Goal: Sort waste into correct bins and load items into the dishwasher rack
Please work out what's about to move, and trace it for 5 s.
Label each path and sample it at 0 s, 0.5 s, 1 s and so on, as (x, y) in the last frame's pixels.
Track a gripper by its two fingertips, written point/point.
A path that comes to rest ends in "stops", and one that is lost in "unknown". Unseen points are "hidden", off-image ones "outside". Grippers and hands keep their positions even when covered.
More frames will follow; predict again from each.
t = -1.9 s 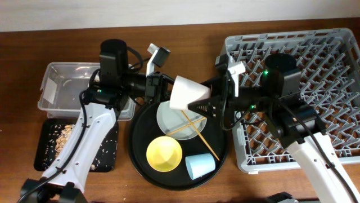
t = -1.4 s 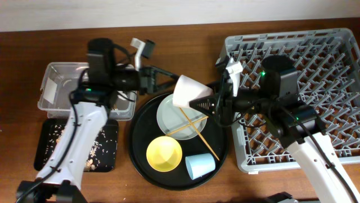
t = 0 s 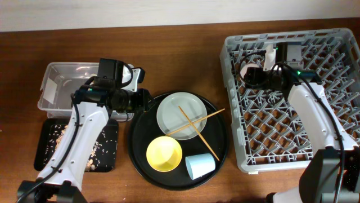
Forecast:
pale pink cup: (250, 73) (244, 79) stops
light blue cup: (200, 166) (200, 166) (200, 166) (200, 166) (200, 166) (200, 166) (199, 164) (200, 157) (199, 122) (199, 96) (205, 106)
robot's left gripper: (146, 102)/(155, 102) (148, 110)/(157, 110) (177, 156)/(186, 158) (182, 165)/(191, 167) (187, 168)/(195, 171) (189, 165)/(197, 167) (193, 164)/(199, 165) (202, 168)/(202, 168) (200, 155)/(200, 155) (196, 106)/(196, 106) (201, 117)/(201, 117)
robot's right gripper: (245, 78)/(265, 79) (246, 81)/(271, 83) (252, 106)/(281, 108) (249, 147)/(249, 147) (221, 164)/(221, 164) (213, 165)/(213, 165) (210, 162)/(210, 162) (211, 163)/(212, 162) (216, 135)/(234, 131) (210, 121)/(219, 108) (217, 116)/(219, 100)

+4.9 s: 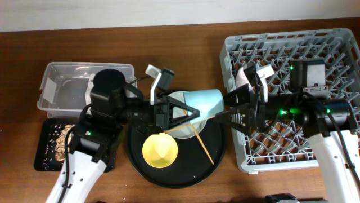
light blue cup: (204, 105) (209, 113) (209, 114) (206, 114) (215, 110) (244, 100) (253, 108) (253, 120) hidden hidden (253, 120)
robot's left gripper: (199, 114)/(199, 114) (202, 121)/(202, 121) (203, 121)/(203, 121) (202, 120)/(202, 120) (188, 98)/(191, 101) (157, 105)/(163, 104) (148, 111)/(155, 110) (147, 111)/(154, 110) (122, 112)/(132, 110) (115, 114)/(125, 111) (115, 114)/(125, 111)
robot's right gripper: (217, 116)/(219, 100) (220, 113)/(219, 101) (214, 118)/(214, 104) (212, 115)/(211, 105) (209, 113)/(212, 104) (244, 102)/(260, 102) (250, 106)/(265, 106) (245, 111)/(272, 112) (198, 124)/(213, 117) (198, 148)/(210, 142) (200, 146)/(205, 143)

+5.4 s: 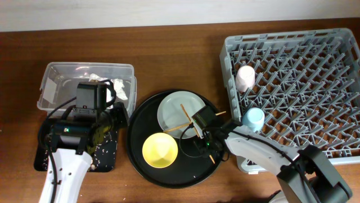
wooden chopstick: (197, 134) (206, 86) (251, 78) (271, 78) (264, 87) stops
wooden chopstick: (195, 122) (194, 121) (194, 121) (194, 121) (194, 121) (194, 121) (194, 121) (194, 121) (195, 122) (194, 121) (202, 100)
robot's left gripper: (115, 114)/(125, 111) (105, 116)/(134, 109) stops
robot's right gripper: (203, 146)/(204, 146) (213, 101)/(213, 101) (270, 84)/(270, 84) (263, 88)/(285, 86) (193, 95)/(213, 101) (175, 114)/(182, 118) (182, 117)/(189, 124) (184, 121)/(189, 127) (185, 122)/(189, 127) (187, 124)/(189, 127) (185, 117)/(185, 118)

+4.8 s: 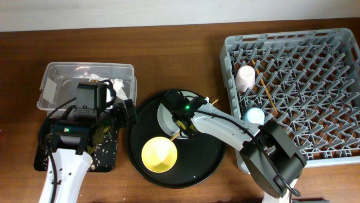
wooden chopstick: (193, 120) (214, 71) (236, 63) (258, 66) (275, 72) (270, 86) (269, 89) stops
yellow bowl: (159, 155) (159, 155) (159, 155) (159, 155) (159, 155) (159, 155) (159, 155) (159, 155) (165, 133) (172, 107) (332, 38)
robot's left gripper: (105, 116)/(134, 109) (105, 116)/(134, 109) (105, 116)/(134, 109) (105, 116)/(134, 109) (105, 116)/(134, 109) (105, 116)/(134, 109) (60, 115)/(93, 102) (52, 121)/(85, 109) (64, 120)/(97, 109) stops
robot's right gripper: (188, 125)/(188, 126) (198, 77)/(199, 78) (285, 69)/(285, 69) (282, 76)/(283, 75) (273, 80)/(279, 79) (235, 96)/(245, 96) (171, 132)/(182, 125) (165, 146)/(175, 137) (172, 146)/(172, 146) (192, 97)/(192, 97) (336, 45)/(336, 45)

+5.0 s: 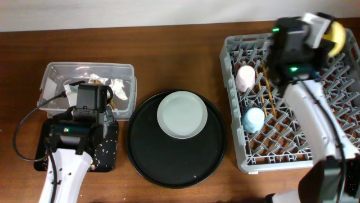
yellow bowl: (332, 38) (335, 62) (311, 59) (285, 61) hidden (282, 61) stops
grey plate: (182, 114) (182, 114) (182, 114) (182, 114) (182, 114) (182, 114) (181, 106) (181, 97) (202, 89) (258, 82) (278, 82)
robot's right gripper: (336, 45)/(336, 45) (339, 65)/(339, 65) (312, 66)/(312, 66) (278, 72)/(295, 68) (284, 56)/(298, 57) (191, 117)/(199, 113) (159, 136)/(167, 129) (163, 130)/(163, 130) (215, 80)/(215, 80) (280, 74)/(280, 74) (274, 79)/(274, 79)

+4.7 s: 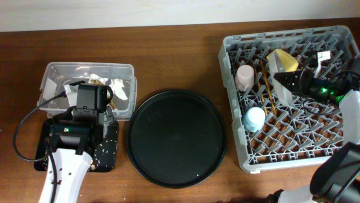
grey plate: (280, 79) (276, 84) (274, 89) (278, 91) (278, 91) (280, 90) (282, 82) (276, 80) (272, 87) stops
robot's right gripper: (275, 76)/(275, 76) (275, 78)/(275, 78) (298, 75)/(299, 75) (261, 85)/(267, 87) (249, 100)/(259, 98) (255, 99)/(255, 99) (277, 65)/(277, 65) (271, 78)/(271, 78) (264, 80)/(271, 81) (282, 73)/(302, 82) (309, 73)/(340, 87)

